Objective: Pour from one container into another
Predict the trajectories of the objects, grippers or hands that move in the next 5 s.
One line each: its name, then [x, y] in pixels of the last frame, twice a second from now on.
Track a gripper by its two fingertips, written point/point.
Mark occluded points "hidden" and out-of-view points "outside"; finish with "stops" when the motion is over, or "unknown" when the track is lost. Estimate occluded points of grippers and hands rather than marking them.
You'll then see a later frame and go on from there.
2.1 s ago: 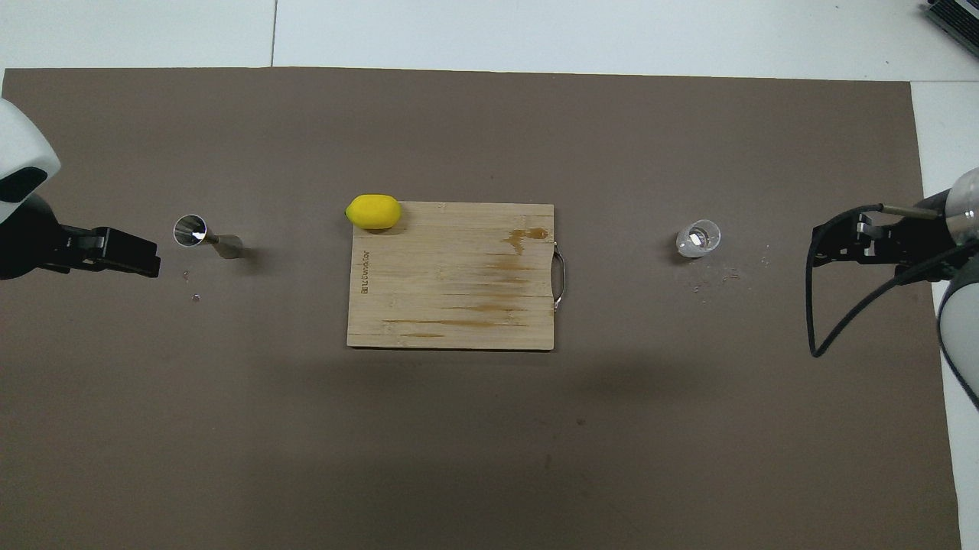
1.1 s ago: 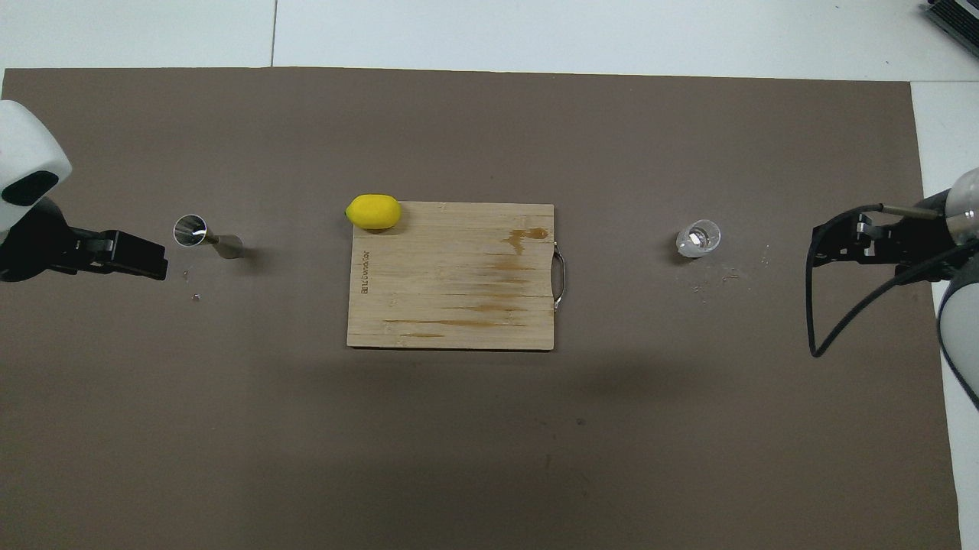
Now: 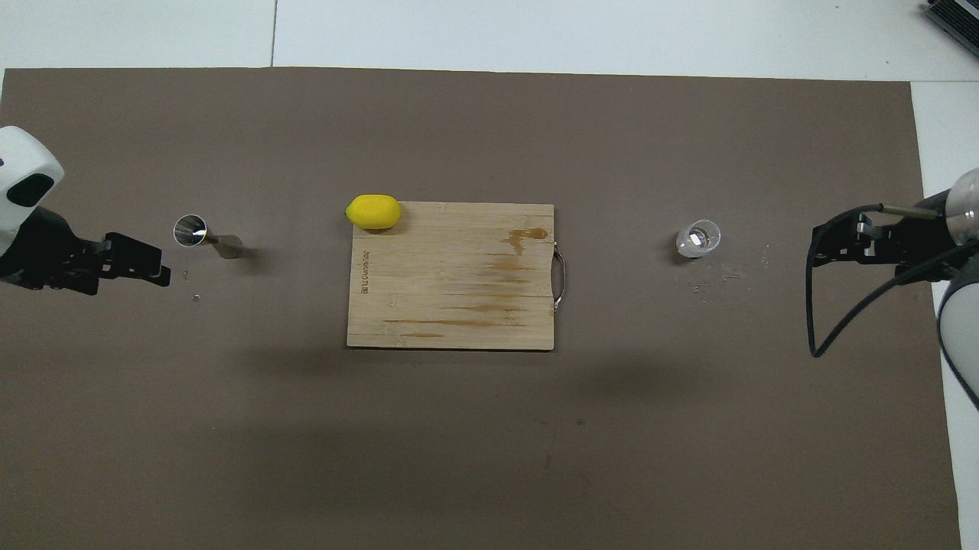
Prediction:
robot's left gripper: [165, 277]/[97, 285] [157, 262]/[108, 286] [164, 255]/[133, 304] [164, 218]/[148, 279] [154, 201]/[150, 262] [172, 203]/[170, 259] [178, 203]/[176, 260] [190, 207]/[186, 264] [197, 216]/[194, 266] stops

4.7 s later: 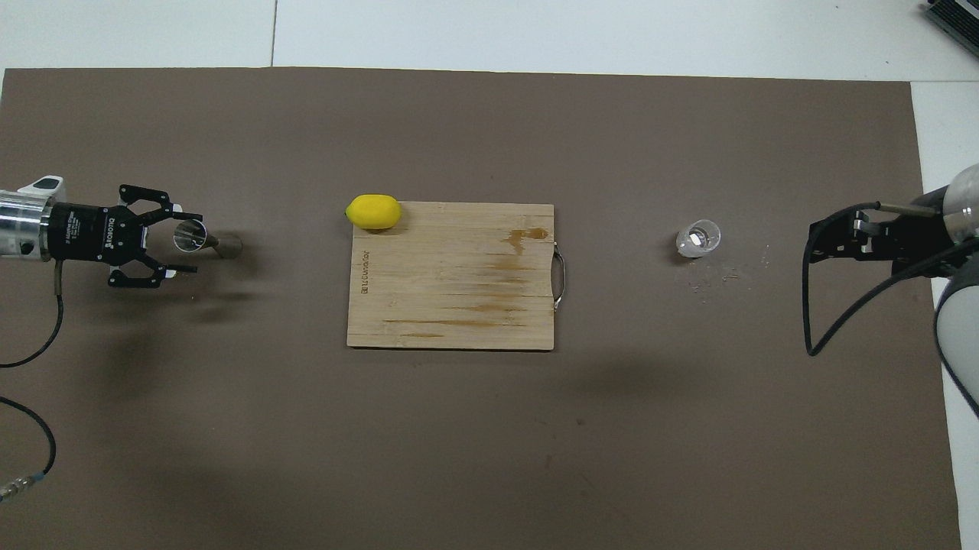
steel jigger: [206, 240] [206, 241] [206, 243] [210, 243] [235, 232] [296, 231] [396, 227] [472, 230] [507, 237] [509, 242] [507, 245]
robot's left gripper: [200, 219]/[196, 267] [202, 222]/[198, 264] [205, 227]/[202, 258] [207, 227]/[204, 258] [233, 216]/[228, 249] [313, 213]/[307, 249] [415, 210]/[413, 246] [483, 200]/[491, 234] [514, 219]/[525, 249] stops
robot's right gripper: [893, 270]/[812, 254] [902, 267]/[822, 245] [861, 276]/[798, 226] [820, 271]/[780, 208] [802, 267]/[778, 207] [781, 266]/[769, 207] [770, 271]/[757, 216] [753, 269]/[742, 217] [720, 263]/[711, 213] [705, 272]/[696, 222] [698, 275]/[688, 225]

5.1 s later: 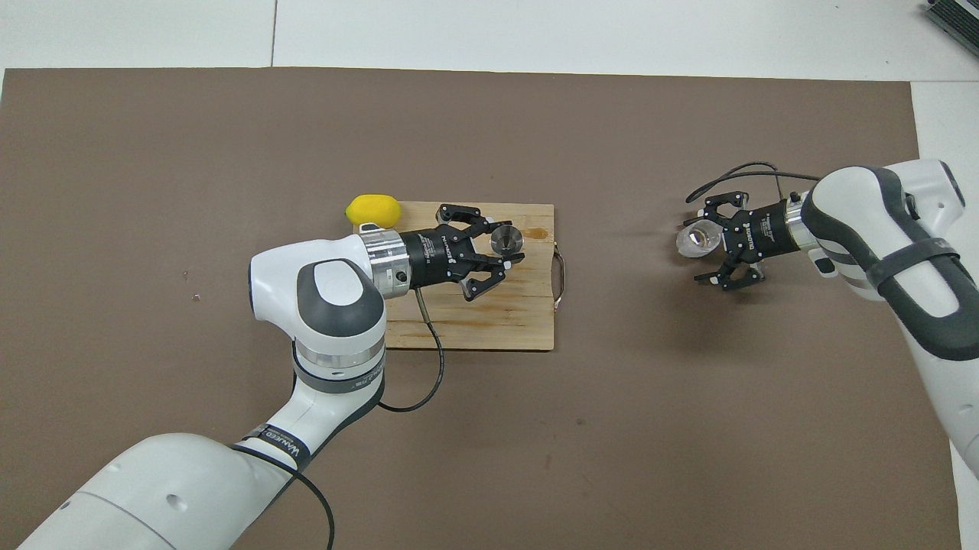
small clear glass: [698, 238] [700, 239] [694, 233] [680, 217] [653, 200] [615, 188] [560, 199] [543, 196] [538, 200] [532, 212] [528, 220]
robot's left gripper: [510, 223]/[521, 251] [502, 212]/[522, 263] [516, 199]/[536, 256] [491, 183]/[500, 251] [423, 194]/[402, 261] [351, 209]/[296, 251] [212, 218]/[140, 226] [143, 248]/[63, 250] [144, 265]/[61, 264] [139, 254]/[55, 253] [144, 256]/[60, 255]
robot's right gripper: [697, 275]/[687, 225] [691, 264]/[685, 234] [692, 251]/[687, 223] [673, 234]/[671, 205] [645, 219]/[644, 188] [593, 214]/[589, 182] [570, 222]/[563, 190] [551, 219]/[544, 187] [549, 223]/[541, 192] [548, 233]/[538, 203] [547, 240]/[536, 211]

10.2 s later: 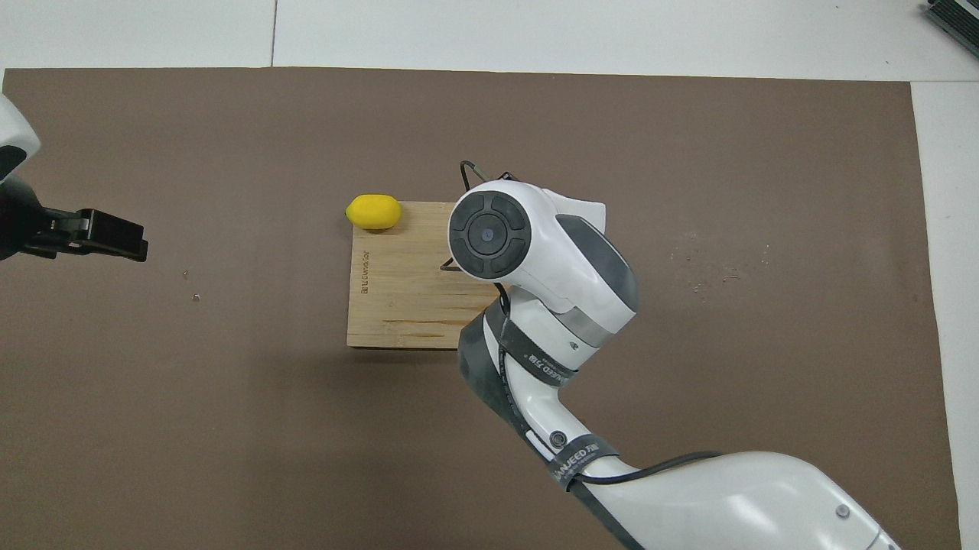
small clear glass: hidden hidden [535, 220] [560, 208] [617, 230] [681, 267] [715, 287] [724, 295] stops
robot's right gripper: [552, 229]/[532, 204] [545, 234]/[527, 207] [549, 230]/[535, 201] [561, 224]/[551, 193] [606, 236]/[600, 206] [665, 274]/[659, 245] [718, 307]/[710, 280] [726, 317]/[713, 268] [777, 310]/[755, 259] [819, 297]/[769, 262] [840, 273]/[772, 255]

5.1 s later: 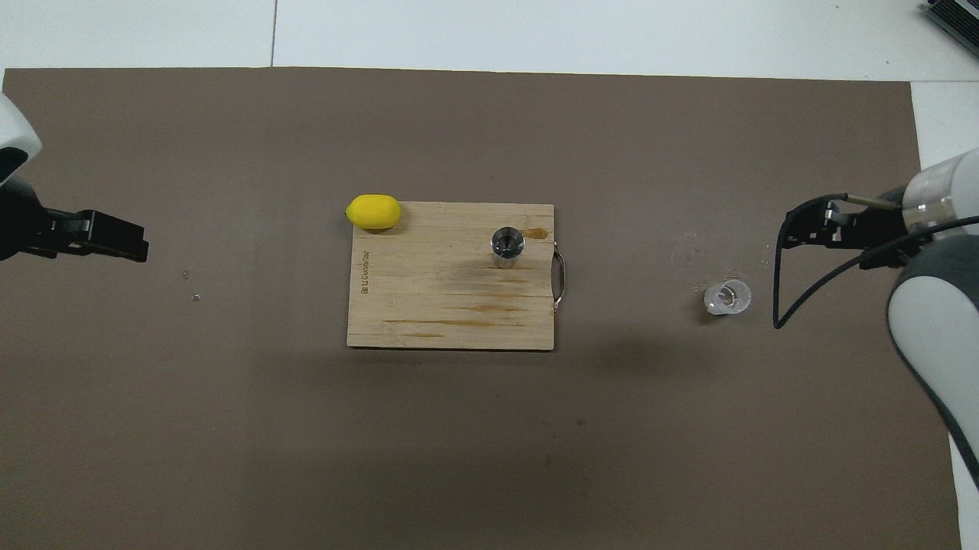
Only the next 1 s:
robot's right gripper: [857, 262]/[785, 243] [916, 247]/[832, 225] [903, 268]/[821, 250]

